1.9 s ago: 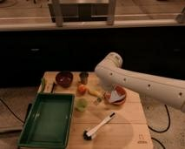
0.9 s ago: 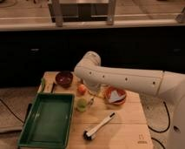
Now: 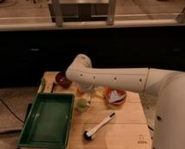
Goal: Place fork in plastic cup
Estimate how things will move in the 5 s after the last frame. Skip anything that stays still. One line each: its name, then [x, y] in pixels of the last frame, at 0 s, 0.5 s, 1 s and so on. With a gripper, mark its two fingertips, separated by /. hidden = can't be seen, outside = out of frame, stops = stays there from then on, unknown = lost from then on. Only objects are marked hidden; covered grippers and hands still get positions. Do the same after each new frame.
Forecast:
metal fork: [91, 97] [88, 99] [85, 99] [84, 99] [83, 97] [83, 97] [83, 97] [82, 97] [83, 97] [86, 95] [95, 88]
robot's right gripper: [93, 98]/[92, 98] [89, 100]/[88, 99] [86, 100]/[85, 100] [85, 100]/[84, 100] [85, 99]/[83, 99] [85, 99]/[83, 99] [83, 100]/[82, 100] [85, 101]/[79, 100] [91, 101]/[74, 98] stops

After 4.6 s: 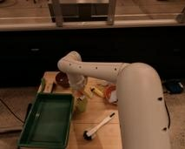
metal fork: [86, 94] [97, 86] stops
green plastic cup: [82, 104] [79, 102] [78, 101] stops

